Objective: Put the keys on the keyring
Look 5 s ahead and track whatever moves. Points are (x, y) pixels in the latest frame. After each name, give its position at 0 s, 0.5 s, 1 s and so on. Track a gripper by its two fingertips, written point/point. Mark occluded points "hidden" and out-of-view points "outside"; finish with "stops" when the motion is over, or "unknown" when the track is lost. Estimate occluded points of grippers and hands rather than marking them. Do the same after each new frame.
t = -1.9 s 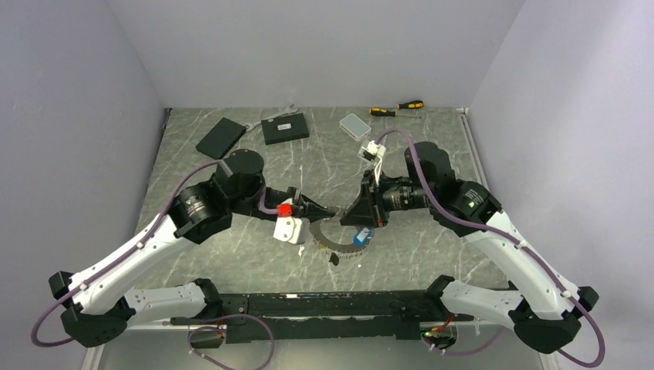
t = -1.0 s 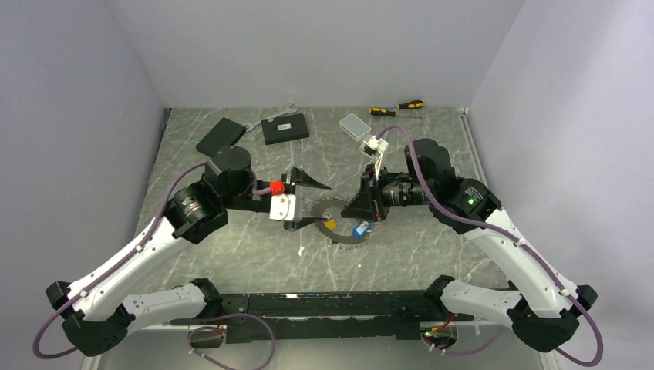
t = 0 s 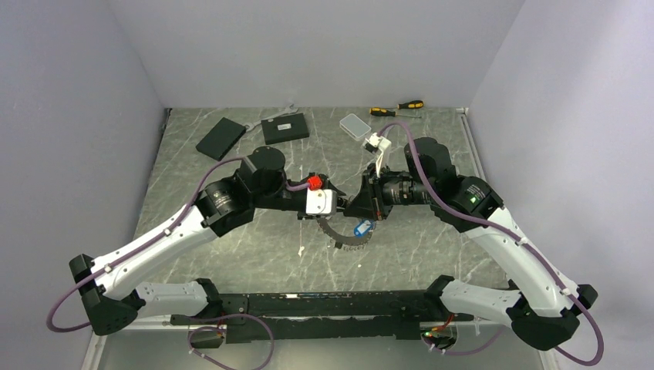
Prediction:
large flat metal keyring disc: (345, 225) (344, 228) (343, 231) (343, 232) (344, 228) (346, 230) (348, 228) (355, 230) (354, 229) (353, 231) (352, 237)
blue key tag: (363, 228) (366, 235) (369, 242) (372, 243) (375, 241) (378, 242) (377, 239) (373, 237) (368, 236) stops
black-headed key: (338, 244) hidden hidden (341, 249) (336, 250) (337, 252) (340, 249) (348, 260) (346, 256) (342, 255) (338, 261)
robot's left gripper: (345, 196)/(344, 210) (344, 200)/(343, 208) (345, 221)/(343, 228) (349, 230)/(346, 237) (351, 224)/(349, 230) (353, 224)/(351, 230) (355, 221)/(353, 227) (354, 223)/(346, 241) (336, 194)/(337, 221) (334, 203)/(332, 231) (347, 214)/(343, 232)
robot's right gripper: (345, 211)/(346, 209) (344, 211)/(346, 210) (347, 227)/(347, 224) (350, 228)/(352, 218) (354, 226)/(361, 208) (350, 226)/(356, 203) (349, 219)/(350, 212) (346, 223)/(348, 217) (346, 219)/(349, 214) (344, 219)/(347, 215) (340, 223)/(343, 219)

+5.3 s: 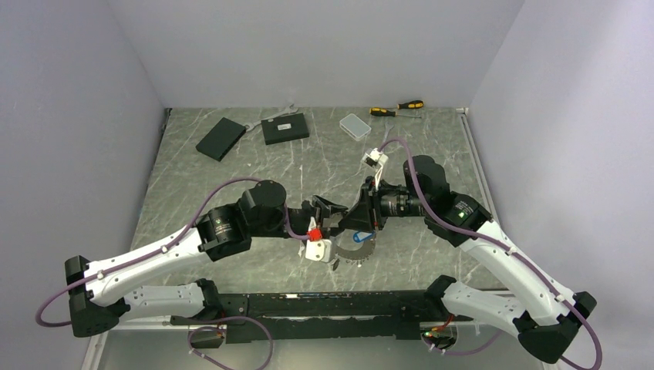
blue key tag: (363, 236) (366, 234) (369, 236) (376, 246) (376, 247) (376, 246) (376, 246) (376, 246) (375, 245) (370, 243) (366, 240)
yellow-headed key: hidden (341, 270) (342, 268) hidden (355, 266) (355, 266) (356, 266) (358, 267) (345, 259) (332, 255) (323, 256)
black-headed key: (336, 264) (351, 275) (357, 269) (357, 265) (358, 266) (359, 266) (360, 268) (361, 269) (352, 260) (339, 255) (336, 258)
robot's left gripper: (347, 209)/(344, 227) (345, 211)/(343, 223) (344, 214)/(343, 223) (337, 208)/(335, 230) (344, 219)/(341, 237) (346, 227)/(343, 238) (346, 227)/(345, 233) (347, 227)/(346, 231) (347, 226)/(347, 226) (344, 220)/(344, 220) (335, 220)/(335, 220)
robot's right gripper: (339, 224)/(342, 220) (338, 221)/(341, 218) (340, 223)/(342, 218) (347, 234)/(348, 228) (346, 235)/(348, 230) (346, 234)/(348, 229) (346, 234)/(347, 229) (346, 235)/(347, 230) (346, 234)/(348, 229) (348, 230)/(350, 223) (347, 228)/(350, 215)

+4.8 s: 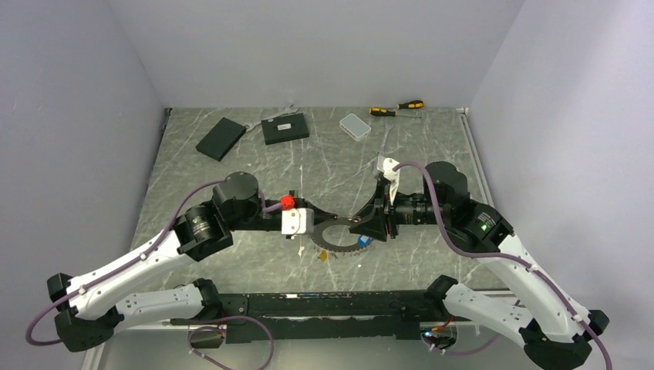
large flat metal keyring disc: (341, 234) (343, 235) (342, 235) (342, 237) (343, 240) (344, 235) (344, 234) (345, 241) (348, 240) (353, 240) (354, 240)
blue key tag: (365, 240) (368, 240) (371, 238) (371, 238) (374, 240) (372, 239) (376, 236) (381, 238) stops
yellow-headed key: (323, 256) (323, 256) (320, 257) (317, 259) (316, 261) (317, 259) (313, 260) (303, 267) (311, 260) (317, 260) (320, 260)
black-headed key: (335, 256) (337, 262) (333, 257) (329, 261) (328, 264) (330, 264) (324, 265) (313, 268) (322, 259) (328, 258) (330, 257)
robot's left gripper: (337, 218)/(337, 218) (338, 218)/(338, 218) (341, 216)/(341, 216) (342, 214)/(342, 214) (343, 214)/(343, 214) (345, 213)/(345, 213) (346, 212)/(346, 212) (345, 207)/(346, 216) (344, 201)/(343, 221) (346, 208)/(345, 220) (349, 210)/(348, 218)
robot's right gripper: (350, 228)/(352, 219) (344, 225)/(347, 210) (343, 218)/(343, 211) (342, 217)/(343, 212) (345, 217)/(345, 214) (341, 224)/(345, 199) (342, 217)/(344, 208) (345, 217)/(346, 216) stops

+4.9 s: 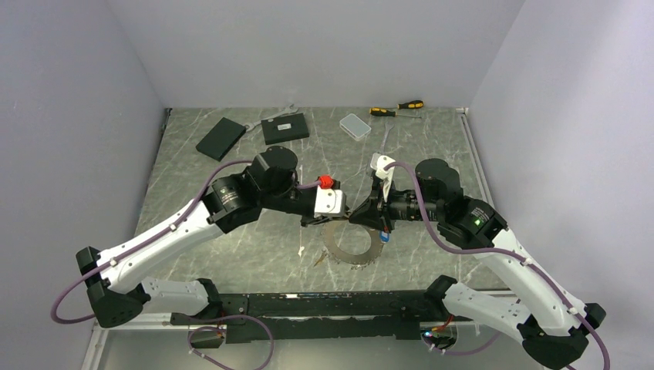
large flat metal keyring disc: (354, 240) (354, 241) (355, 241) (345, 231) (335, 220) (330, 218) (326, 218) (326, 223) (325, 211) (325, 208) (326, 203)
yellow-headed key: (320, 260) (321, 261) (323, 263) (327, 251) (331, 240) (324, 244) (313, 252) (333, 265) (332, 249) (321, 251) (321, 249)
black-headed key: (330, 257) (330, 259) (332, 261) (336, 250) (340, 240) (334, 240) (325, 243) (334, 257) (334, 244) (328, 242) (328, 239)
robot's left gripper: (349, 211)/(348, 218) (353, 212)/(352, 216) (353, 209)/(353, 216) (352, 214)/(352, 214) (348, 213)/(348, 213) (341, 211)/(341, 211) (329, 201)/(329, 201) (326, 210)/(326, 210) (327, 196)/(327, 196) (328, 187)/(328, 187) (327, 181)/(327, 181)
robot's right gripper: (350, 217)/(351, 215) (349, 218)/(350, 217) (350, 219)/(350, 218) (350, 219)/(351, 218) (352, 219)/(357, 205) (350, 216)/(355, 200) (350, 223)/(356, 199) (344, 215)/(347, 188) (337, 203)/(338, 189) (330, 194)/(331, 183) (329, 182)/(329, 181)

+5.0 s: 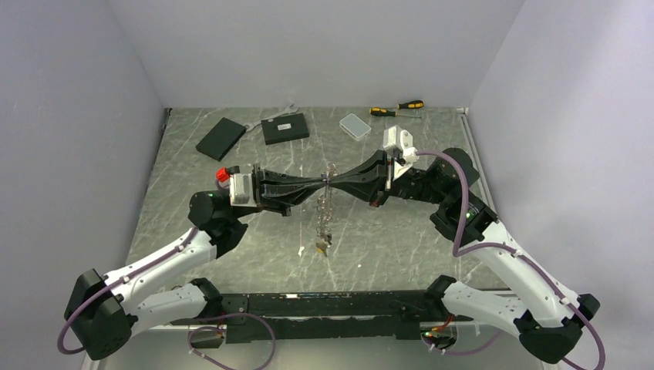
yellow-headed key: (321, 248) (326, 246) (332, 243) (333, 244) (330, 247) (328, 250) (333, 248) (332, 245) (329, 243) (306, 246) (321, 246)
black-headed key: (328, 239) (332, 241) (335, 242) (336, 242) (333, 243) (332, 246) (336, 247) (332, 244) (329, 240) (309, 243) (324, 247)
robot's left gripper: (327, 181)/(327, 181) (324, 182)/(325, 187) (324, 179)/(326, 191) (329, 190)/(329, 197) (328, 192)/(328, 200) (327, 194)/(327, 197) (326, 194)/(326, 194) (324, 194)/(324, 194) (322, 192)/(322, 192) (323, 187)/(323, 187) (323, 186)/(323, 186)
robot's right gripper: (329, 181)/(329, 181) (328, 185)/(328, 184) (331, 188)/(331, 188) (331, 189)/(331, 188) (331, 189)/(331, 189) (328, 194)/(328, 194) (329, 197)/(330, 190) (329, 198)/(332, 185) (328, 196)/(330, 186) (325, 196)/(326, 187) (322, 190)/(322, 190)

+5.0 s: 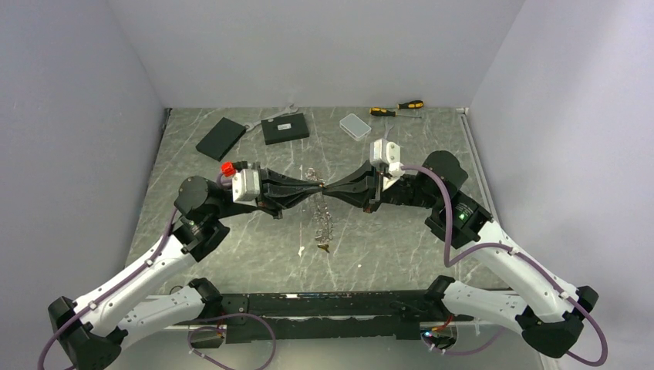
large flat metal keyring disc: (320, 203) (325, 209) (329, 210) (344, 214) (362, 221) (366, 225) (365, 228) (365, 229) (363, 230) (359, 233) (351, 232)
yellow-headed key: (323, 246) (326, 250) (324, 235) (334, 239) (351, 248) (358, 259) (357, 263) (360, 263) (360, 263) (351, 263) (341, 260)
black-headed key: (326, 247) (329, 243) (329, 231) (340, 237) (355, 245) (362, 255) (361, 258) (363, 258) (364, 258) (354, 258) (344, 255)
robot's left gripper: (323, 186)/(323, 186) (318, 179)/(321, 197) (311, 183)/(316, 217) (304, 185)/(316, 212) (306, 194)/(316, 206) (325, 179)/(330, 197) (327, 190)/(333, 202) (335, 204)/(340, 213) (355, 202)/(354, 215) (359, 209)/(358, 220) (361, 215)/(360, 218)
robot's right gripper: (322, 190)/(322, 189) (324, 194)/(324, 193) (333, 194)/(333, 194) (350, 197)/(350, 197) (374, 204)/(374, 204) (371, 213)/(371, 213) (373, 216)/(373, 216) (376, 217)/(376, 216) (369, 220)/(369, 220) (366, 219)/(366, 219) (364, 217)/(364, 216)

